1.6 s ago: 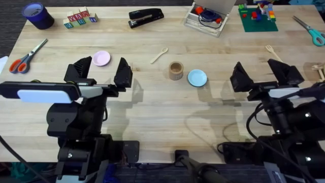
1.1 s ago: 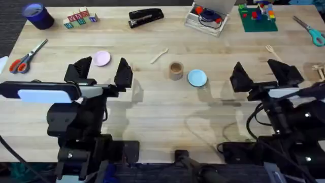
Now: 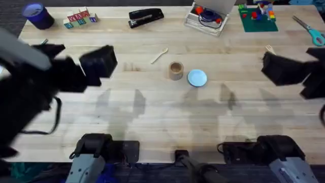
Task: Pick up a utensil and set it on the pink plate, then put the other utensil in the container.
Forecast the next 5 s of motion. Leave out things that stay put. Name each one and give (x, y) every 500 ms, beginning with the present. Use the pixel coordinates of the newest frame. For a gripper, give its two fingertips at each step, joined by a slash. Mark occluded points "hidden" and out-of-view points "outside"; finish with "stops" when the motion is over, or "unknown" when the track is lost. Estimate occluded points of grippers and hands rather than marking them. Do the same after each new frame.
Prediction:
left gripper: (64, 46)/(111, 46) (75, 32)/(112, 36) (86, 18)/(112, 25) (104, 19)/(125, 30) (126, 30)/(147, 44) (145, 42)/(163, 57) (152, 49)/(169, 63) (153, 48)/(169, 61) (152, 48)/(168, 61) (151, 48)/(167, 60) (152, 52)/(164, 60)
right gripper: (266, 53)/(307, 50) (267, 47)/(299, 41) (269, 41)/(292, 32) (270, 39)/(288, 28) stops

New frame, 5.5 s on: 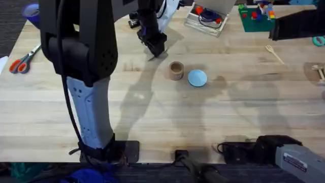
wooden spoon: (157, 54) (155, 54) (143, 50) (121, 48) (99, 50) (103, 54) (99, 57) stops
left gripper: (154, 55)/(157, 57) (152, 56)/(154, 57) (141, 51)/(143, 53) (119, 50)/(122, 51) (98, 52)/(101, 53) (101, 57)/(104, 58) (97, 59)/(101, 60) (97, 59)/(102, 59) (95, 59)/(105, 59) (94, 54)/(111, 54) (95, 41)/(119, 44)

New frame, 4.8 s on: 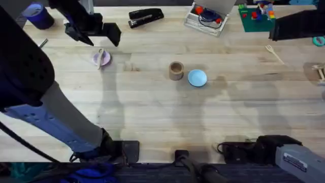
left gripper: (93, 46)/(117, 47) (96, 35)/(122, 40) (102, 30)/(128, 38) (122, 45)/(136, 58) (130, 49)/(141, 61) (137, 50)/(146, 69) (141, 50)/(150, 75) stops
right gripper: (270, 39)/(288, 28) (270, 39)/(288, 28) (270, 39)/(288, 29) (270, 41)/(288, 31) (270, 41)/(288, 31) (269, 43)/(288, 33) (270, 45)/(290, 35) (274, 50)/(297, 41) (280, 57)/(307, 51) (278, 58)/(304, 52) (274, 56)/(298, 50)

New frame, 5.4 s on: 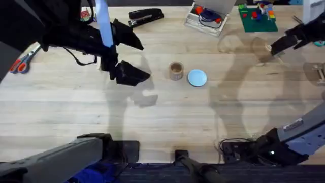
wooden fork: (274, 54) (274, 54) (274, 54) (273, 55) (273, 56) (272, 56) (287, 46) (307, 22) (311, 4) (294, 0) (279, 1)
right gripper: (272, 55)/(294, 49) (264, 60)/(283, 53) (264, 59)/(283, 52) (266, 59)/(280, 54) (268, 59)/(276, 55) (270, 58)/(272, 57) (285, 47)/(288, 46) (304, 21)/(307, 20) outside outside outside

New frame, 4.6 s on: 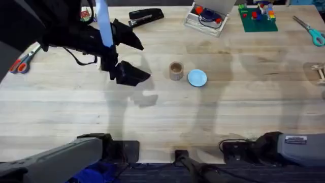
wooden fork: (290, 0) (276, 1) (255, 5) (232, 17) (221, 23) (210, 22) (202, 27) (196, 30) (192, 32) (188, 35) (181, 42)
right gripper: outside outside (244, 3)/(245, 1) (231, 17)/(232, 15) (219, 28)/(220, 26) (208, 29)/(210, 27) (200, 34)/(202, 31) (194, 35)/(196, 33) (190, 37)/(191, 35) (186, 40)/(187, 38) (180, 47)/(181, 45)

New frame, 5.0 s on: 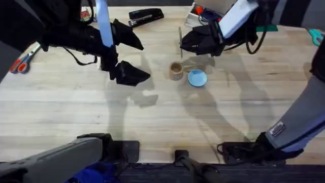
wooden fork: (181, 42) (177, 47) (176, 52) (175, 55) (175, 56) (175, 57) (175, 60) (176, 63) (174, 65) stops
right gripper: (180, 47)/(181, 45) (177, 52)/(178, 49) (175, 56)/(176, 53) (175, 59)/(176, 56) (175, 60)/(176, 56) (174, 60)/(175, 56) (175, 63)/(174, 56) (175, 66)/(173, 55) (176, 67)/(172, 54) (177, 65)/(173, 51) (178, 51)/(176, 42)

